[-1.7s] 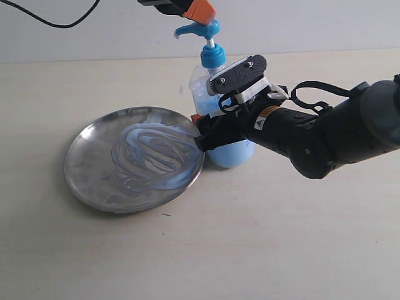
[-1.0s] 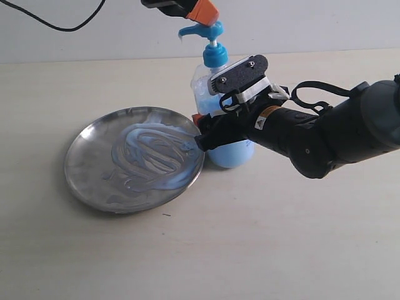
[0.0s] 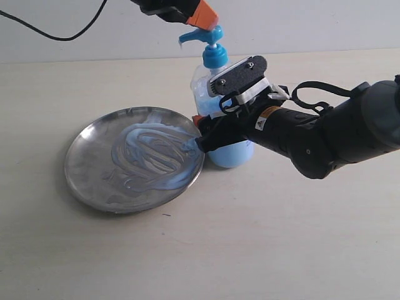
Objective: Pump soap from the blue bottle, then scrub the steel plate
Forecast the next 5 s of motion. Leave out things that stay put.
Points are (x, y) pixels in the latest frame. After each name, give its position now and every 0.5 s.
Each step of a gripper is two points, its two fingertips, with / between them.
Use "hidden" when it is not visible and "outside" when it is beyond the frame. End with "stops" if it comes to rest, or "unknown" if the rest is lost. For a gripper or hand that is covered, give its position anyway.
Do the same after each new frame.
blue soap pump bottle: (221, 106) (219, 105) (217, 105) (216, 105) (216, 105) (217, 105) (221, 105) (227, 98) (238, 81) (286, 72) (286, 86)
left gripper: (212, 27)/(214, 23) (195, 19)/(198, 15) (179, 12)/(181, 8) outside outside (109, 1)/(110, 0) (82, 45)/(83, 42) (61, 71)/(61, 67) (49, 71)/(49, 67) (46, 71)/(46, 67) (59, 80)/(59, 76)
right gripper: (196, 119)/(227, 107) (194, 121)/(225, 108) (192, 122)/(223, 109) (191, 122)/(223, 109) (191, 122)/(223, 109) (191, 121)/(223, 109) (194, 121)/(227, 108) (199, 113)/(233, 102) (207, 96)/(245, 86) (254, 83)/(296, 77) (255, 94)/(298, 91)

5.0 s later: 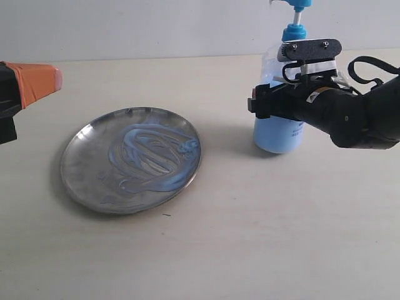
blue soap pump bottle: (286, 86) (278, 88) (276, 89) (275, 90) (272, 91) stops
left gripper: (59, 80)/(59, 76) (59, 80)/(59, 77) (62, 82)/(62, 78) (64, 84)/(64, 80) (64, 85)/(64, 81) (65, 87)/(65, 83) (68, 88)/(68, 84) (78, 94)/(78, 90) (107, 107)/(107, 103) (159, 115)/(161, 111) (169, 127)/(172, 124)
right gripper: (255, 94)/(298, 91) (248, 99)/(290, 92) (246, 100)/(287, 92) (245, 103)/(289, 93) (244, 108)/(291, 96) (256, 106)/(310, 94) (290, 95)/(353, 87) (318, 89)/(374, 82) (333, 90)/(365, 84) stops

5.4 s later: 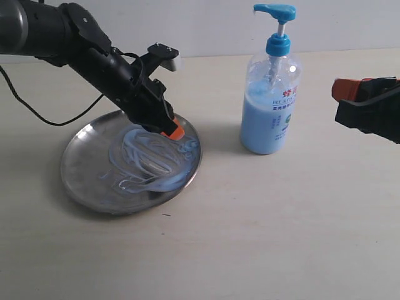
left gripper: (177, 137)/(181, 134) (180, 144)/(183, 141) (189, 145)/(192, 142) (188, 149)/(192, 146) (187, 150)/(190, 147) (183, 163)/(186, 160) (189, 160)/(193, 157) (178, 151)/(182, 147) (177, 152)/(181, 149) (187, 160)/(191, 157) (187, 144)/(191, 141)

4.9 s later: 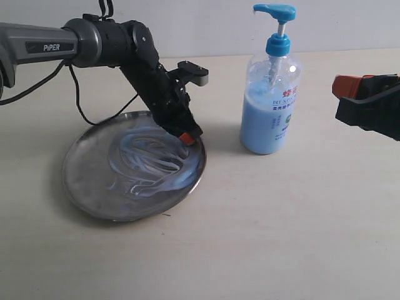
left gripper: (189, 144)/(193, 141) (178, 145)/(181, 142) (169, 153)/(173, 150) (173, 167)/(176, 164) (181, 166)/(185, 163) (170, 149)/(174, 146) (155, 144)/(159, 141) (158, 153)/(162, 150) (173, 153)/(177, 150) (188, 154)/(192, 151) (175, 148)/(178, 145)

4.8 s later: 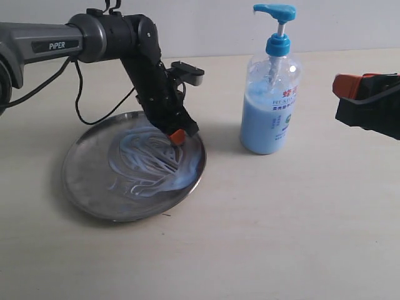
round steel plate: (134, 166) (134, 166) (134, 166) (134, 166) (134, 166) (134, 166) (134, 166) (138, 168) (148, 169) stops
left gripper: (178, 144)/(182, 141) (170, 155)/(173, 152) (172, 177)/(176, 174) (181, 182)/(185, 179) (182, 170)/(186, 167) (167, 159)/(170, 156) (165, 167)/(168, 163) (183, 190)/(187, 187) (177, 157)/(181, 154) (164, 160)/(168, 157) (180, 167)/(183, 164)

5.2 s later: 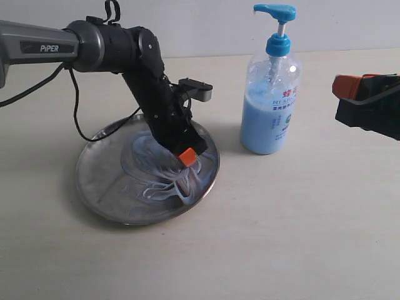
left gripper: (189, 165)/(193, 162) (182, 148)/(186, 145) (169, 133)/(173, 130) (146, 130)/(149, 127) (150, 136)/(154, 134) (184, 166)/(188, 164) (169, 163)/(173, 160) (159, 137)/(162, 134) (150, 112)/(151, 108) (113, 92)/(114, 88) (36, 81)/(36, 77)

